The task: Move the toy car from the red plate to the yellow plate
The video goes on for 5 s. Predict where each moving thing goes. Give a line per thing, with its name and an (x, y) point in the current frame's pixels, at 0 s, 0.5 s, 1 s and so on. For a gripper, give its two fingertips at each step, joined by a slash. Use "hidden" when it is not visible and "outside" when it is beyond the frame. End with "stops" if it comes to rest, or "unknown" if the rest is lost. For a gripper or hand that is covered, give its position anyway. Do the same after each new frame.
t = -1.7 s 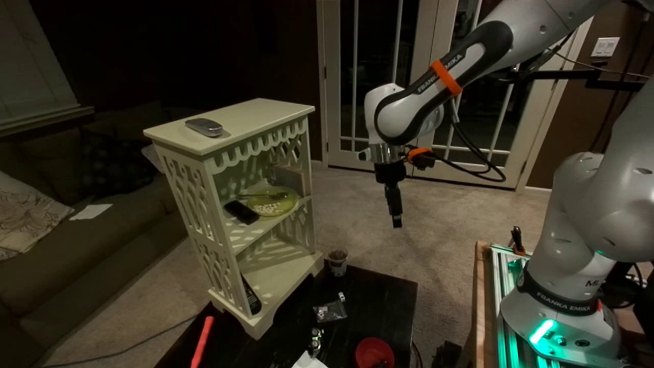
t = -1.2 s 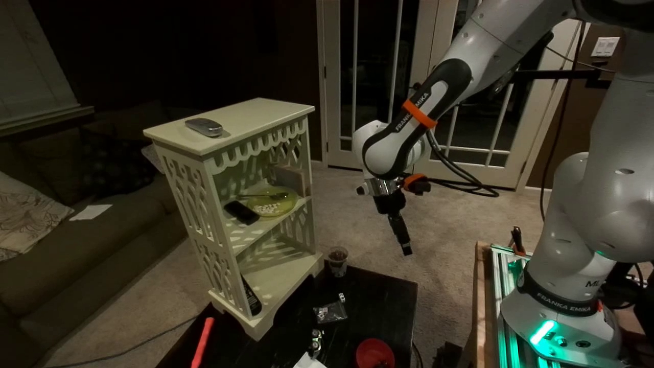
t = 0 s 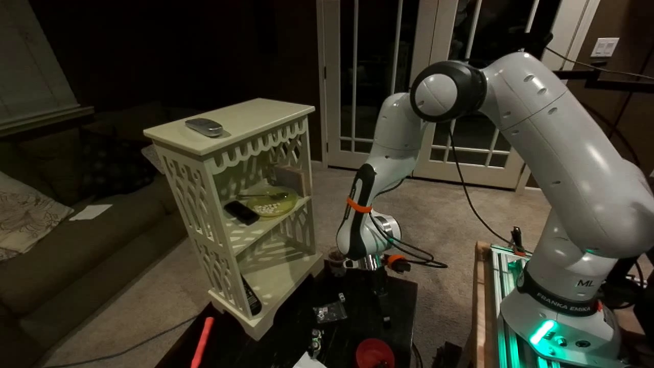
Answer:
dark toy car: (381, 365) (381, 365) (381, 365) (381, 365) (380, 364) (379, 364) (373, 358) (362, 349) stops
red plate: (375, 356) (375, 356) (375, 356) (375, 356) (375, 356) (374, 356) (369, 351) (359, 342) stops
gripper: (381, 315)/(388, 326) (373, 315)/(386, 331) (371, 332)/(390, 349) (370, 349)/(390, 367) (364, 348)/(374, 361) (369, 344)/(378, 358) (359, 340)/(367, 355) (356, 332)/(363, 345) (367, 338)/(375, 349) (362, 339)/(371, 352) (356, 339)/(363, 351)

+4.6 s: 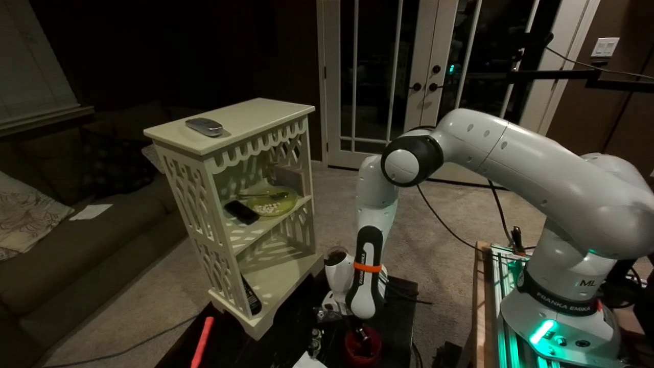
dark toy car: (363, 352) (362, 352) (361, 352) (359, 354) (364, 357) (364, 354) (351, 344) (337, 327) (333, 316) (309, 281) (292, 239)
gripper: (360, 339)/(368, 352) (356, 338)/(363, 351) (357, 340)/(364, 354) (357, 348)/(360, 353) (359, 349)/(362, 354) (369, 353)/(372, 358) (349, 338)/(352, 343) (342, 316)/(343, 322) (335, 314)/(335, 319) (311, 279)/(309, 282) (293, 229)/(291, 230)

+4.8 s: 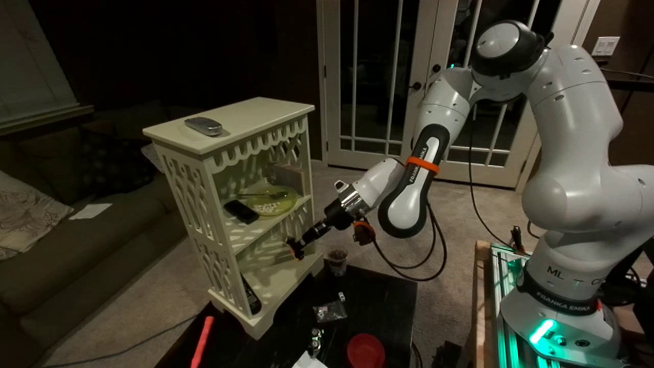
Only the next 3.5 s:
dark toy car: (295, 248) (287, 225) (278, 202) (272, 185) (274, 186) (278, 191) (278, 195) (276, 198)
gripper: (299, 248)/(296, 249) (293, 225)/(290, 225) (284, 195)/(280, 194) (276, 183)/(272, 182) (278, 186)/(273, 185) (282, 189)/(278, 188) (284, 195)/(278, 195) (286, 183)/(271, 181)

